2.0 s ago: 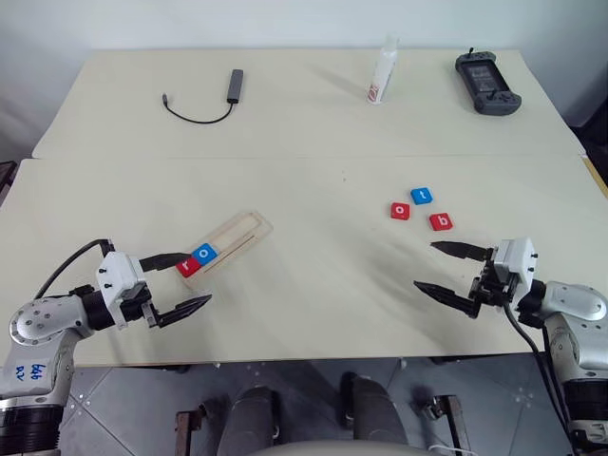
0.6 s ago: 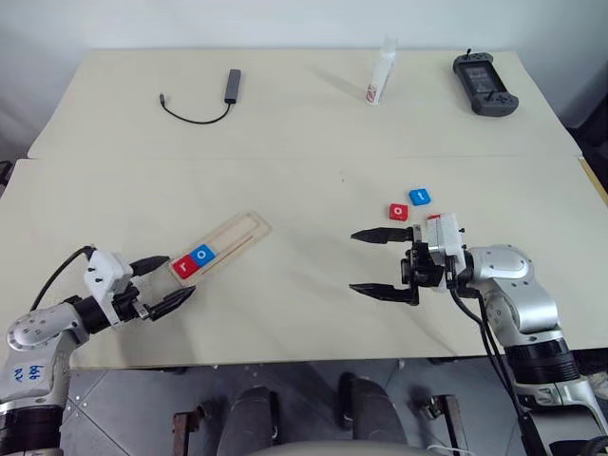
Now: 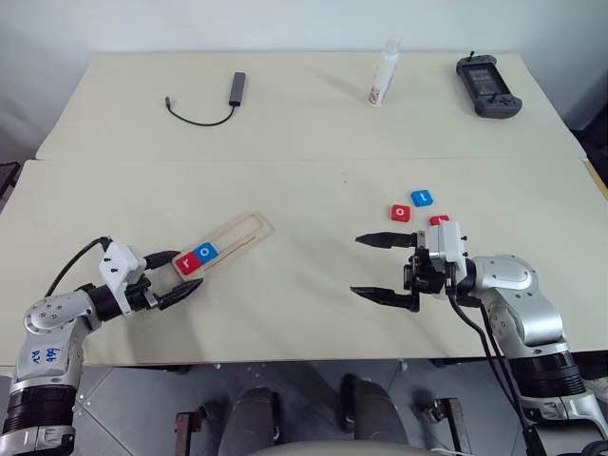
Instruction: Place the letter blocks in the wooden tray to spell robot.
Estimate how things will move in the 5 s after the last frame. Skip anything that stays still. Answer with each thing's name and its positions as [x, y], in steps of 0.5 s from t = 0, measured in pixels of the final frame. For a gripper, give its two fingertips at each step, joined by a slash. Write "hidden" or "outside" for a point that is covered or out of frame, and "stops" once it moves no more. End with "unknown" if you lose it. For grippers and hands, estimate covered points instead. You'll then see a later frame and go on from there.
wooden tray: [224, 249] [290, 258] [341, 274] [345, 274] [343, 273] stops
red letter r block: [188, 263] [249, 265] [301, 268] [305, 268] [303, 268] stops
blue letter o block: [205, 253] [269, 259] [320, 269] [325, 269] [323, 269] stops
red letter b block: [441, 224] [448, 226] [444, 224] [448, 226] [445, 225] [438, 223] [442, 224] [441, 222] [442, 222] [443, 258] [446, 268]
left gripper: [181, 252]/[203, 278] [247, 250]/[257, 287] [301, 253]/[303, 290] [296, 247]/[300, 288] [242, 243]/[252, 285] [240, 235]/[256, 277] [245, 238]/[263, 279] [252, 237]/[269, 279] [259, 239]/[276, 282] [276, 244]/[290, 288] [276, 241]/[289, 286]
right gripper: [355, 239]/[350, 289] [392, 244]/[384, 292] [443, 264]/[424, 308] [458, 267]/[431, 306] [504, 257]/[464, 287] [481, 206]/[442, 226] [451, 197]/[418, 210] [454, 219]/[421, 233] [451, 219]/[430, 228] [450, 257]/[433, 263] [459, 258]/[425, 264]

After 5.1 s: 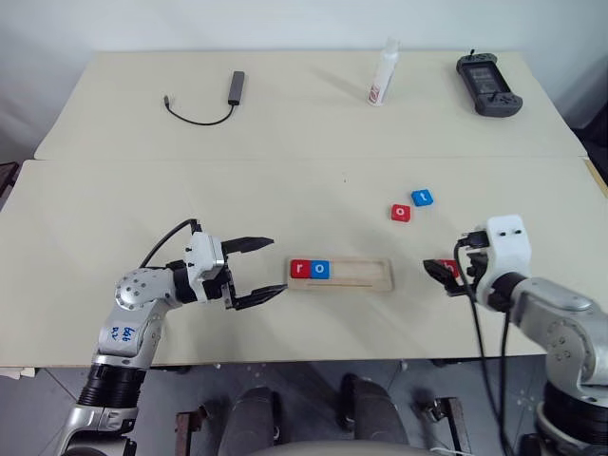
red letter b block: [447, 269] [444, 269] [440, 270] [367, 253] [344, 263] [343, 269] stops
left gripper: [275, 240]/[288, 285] [277, 247]/[289, 294] [280, 253]/[290, 302] [263, 253]/[278, 298] [250, 252]/[270, 294] [250, 251]/[270, 293] [253, 243]/[273, 285] [256, 234]/[275, 275] [254, 234]/[274, 274] [253, 237]/[274, 277] [254, 243]/[275, 283]
right gripper: [461, 256]/[423, 262] [458, 249]/[434, 268] [444, 257]/[438, 278] [368, 241]/[366, 265] [344, 252]/[342, 273] [362, 244]/[355, 280] [444, 239]/[420, 272] [496, 238]/[458, 261] [462, 206]/[427, 222] [435, 199]/[402, 215] [412, 208]/[385, 216]

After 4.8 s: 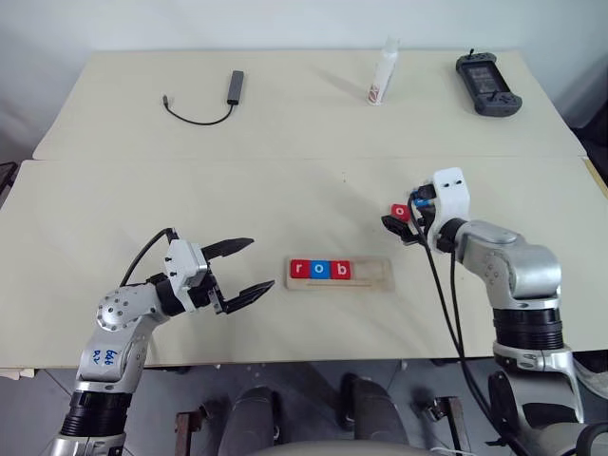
red letter o block: [400, 213] [397, 208] [431, 235] [427, 266] [427, 266] [425, 268] [402, 253] [385, 256] [372, 265] [360, 272] [361, 273]
left gripper: [255, 240]/[275, 280] [253, 246]/[274, 286] [275, 249]/[292, 294] [280, 251]/[293, 297] [267, 256]/[279, 302] [264, 260]/[276, 308] [263, 260]/[276, 307] [262, 259]/[277, 306] stops
right gripper: [416, 208]/[382, 218] [407, 207]/[389, 214] [440, 236]/[422, 240] [444, 267]/[414, 272] [448, 254]/[436, 285] [432, 257]/[428, 282] [406, 242]/[404, 264] [393, 240]/[392, 262] [384, 242]/[384, 264] [374, 247]/[375, 260] [372, 257]/[373, 263]

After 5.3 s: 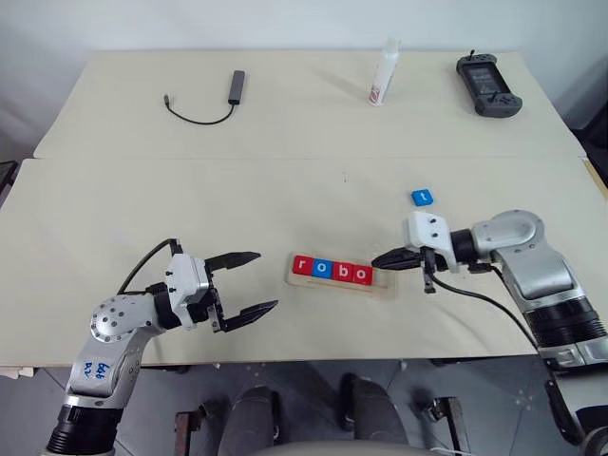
red letter r block: [302, 265] [303, 280] [305, 292] [306, 292] [306, 292] [305, 292] [303, 290] [303, 289] [304, 289] [300, 289] [299, 290]
blue letter o block: [322, 269] [323, 278] [325, 286] [325, 286] [325, 286] [324, 286] [323, 286] [323, 286] [324, 286] [320, 285] [319, 286]
left gripper: [261, 255]/[278, 301] [260, 254]/[277, 299] [258, 253]/[276, 298] [251, 263]/[269, 308] [257, 275]/[272, 321] [289, 277]/[302, 324] [293, 267]/[308, 311] [280, 260]/[295, 303] [252, 254]/[266, 299] [233, 242]/[247, 288] [244, 248]/[258, 295]
right gripper: [371, 262]/[371, 265] [373, 264]/[373, 266] [374, 265]/[374, 268] [357, 299]/[357, 302] [369, 254]/[369, 257] [373, 244]/[373, 246] [378, 250]/[378, 252] [397, 248]/[395, 253] [452, 245]/[436, 263] [491, 233]/[456, 258] [450, 199]/[416, 213]

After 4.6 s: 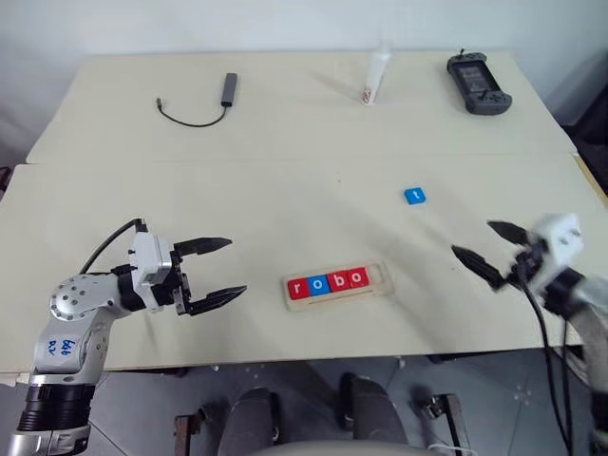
blue letter t block: [414, 196] [417, 196] [414, 195] [424, 224] [433, 253] [433, 258] [430, 258] [407, 266] [383, 273] stops
left gripper: [233, 241]/[247, 287] [247, 250]/[261, 296] [256, 254]/[271, 301] [264, 255]/[278, 302] [273, 255]/[285, 302] [269, 259]/[280, 306] [263, 265]/[276, 313] stops
right gripper: [487, 222]/[451, 246] [441, 193]/[408, 204] [425, 194]/[406, 200] [443, 215]/[419, 232] [461, 236]/[432, 264] [446, 243]/[431, 271] [431, 249]/[426, 268] [404, 254]/[403, 277] [377, 258]/[381, 286] [388, 259]/[389, 270] [387, 264]/[387, 266]

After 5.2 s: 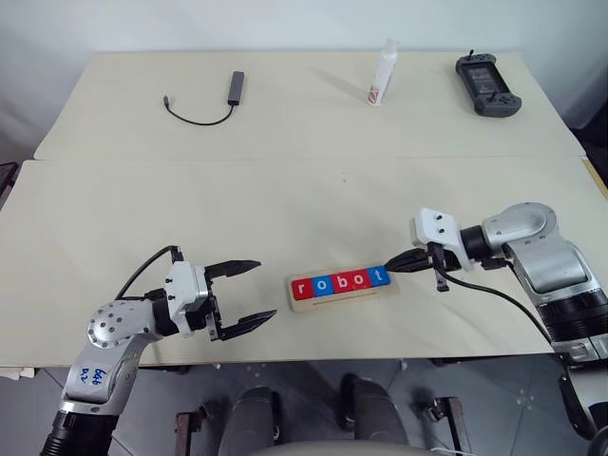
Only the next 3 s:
red letter r block: [302, 289] [302, 289] [300, 289] [302, 289] [302, 286] [300, 280] [299, 276]
left gripper: [261, 263]/[277, 311] [257, 266]/[272, 313] [238, 259]/[253, 306] [242, 273]/[257, 319] [245, 273]/[261, 321] [244, 271]/[261, 317] [244, 268]/[261, 313]
right gripper: [385, 265]/[385, 268] [409, 269]/[409, 272] [411, 276]/[409, 300] [369, 305]/[370, 308] [340, 308]/[341, 311] [339, 301]/[340, 304] [356, 276]/[356, 287]

